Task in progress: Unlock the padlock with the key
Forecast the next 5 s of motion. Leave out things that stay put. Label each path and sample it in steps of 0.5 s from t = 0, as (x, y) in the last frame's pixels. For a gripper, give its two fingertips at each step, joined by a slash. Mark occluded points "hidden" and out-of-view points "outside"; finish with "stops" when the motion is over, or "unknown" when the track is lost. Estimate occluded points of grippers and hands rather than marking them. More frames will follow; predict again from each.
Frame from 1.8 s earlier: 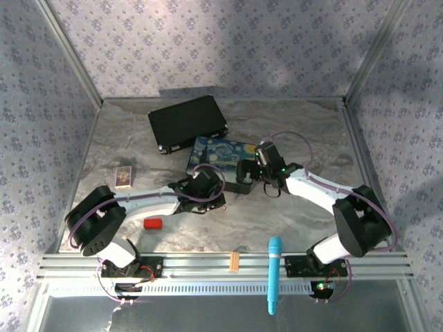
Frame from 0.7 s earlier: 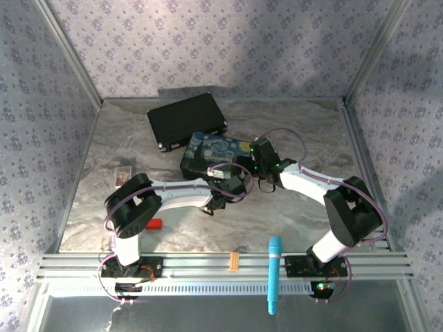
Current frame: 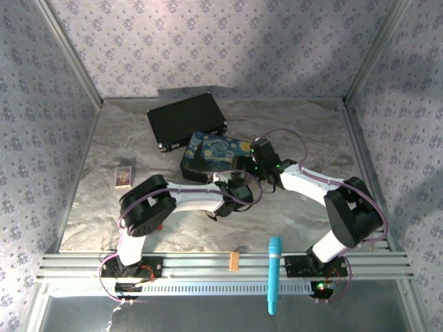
Starry Night painted box: (216, 159) (217, 159) (218, 159) (218, 159) (217, 159) (218, 159) (219, 159) (220, 162) (227, 160) (231, 159) (231, 155)
small brass padlock: hidden hidden (208, 197) (208, 197) hidden hidden (209, 197) (216, 200) (226, 199) (232, 196) (234, 193)
small silver key: hidden hidden (206, 203) hidden hidden hidden hidden hidden hidden (231, 206) hidden
robot's left gripper: (204, 199)/(209, 200) (198, 200)/(219, 205) (193, 187)/(217, 186) (180, 190)/(197, 179) (178, 195)/(195, 183) (177, 195)/(194, 183) (174, 197)/(192, 185) (180, 166)/(203, 170) (207, 172)/(218, 189) (214, 172)/(217, 178) (216, 173)/(219, 179)
robot's right gripper: (237, 165)/(258, 168) (238, 164)/(260, 167) (244, 154)/(267, 154) (211, 203)/(228, 196) (202, 200)/(215, 195) (205, 199)/(216, 195) (207, 195)/(211, 194) (216, 201)/(218, 201) (228, 199)/(229, 199) (229, 196)/(230, 196) (229, 192)/(230, 192)

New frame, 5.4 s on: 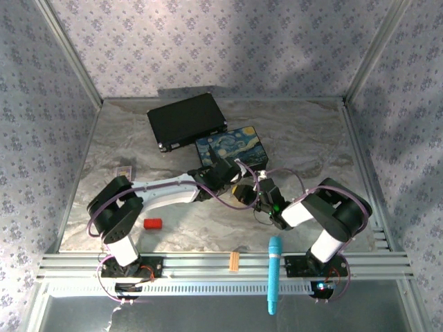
Starry Night painted box: (231, 153) (226, 150) (224, 150) (224, 150) (216, 153) (208, 155) (207, 156) stops
small brass padlock: (235, 190) (240, 185) (248, 181) (249, 185) (255, 191) (261, 196) stops
robot's left gripper: (219, 173)/(222, 178) (222, 175)/(225, 181) (223, 176)/(226, 181) (222, 176)/(225, 181) (210, 173)/(218, 184) (192, 169)/(206, 184) (186, 168)/(203, 184) (141, 157)/(168, 157) (117, 162)/(143, 158) (122, 164)/(145, 160) (126, 161)/(150, 159)
robot's right gripper: (235, 189)/(236, 189) (238, 183)/(239, 184) (242, 175)/(243, 176) (247, 184)/(248, 185) (249, 191)/(250, 192) (258, 197)/(263, 198) (259, 197)/(271, 199) (267, 162)/(292, 161) (301, 163)/(326, 167) (299, 161)/(323, 163) (297, 159)/(321, 161)

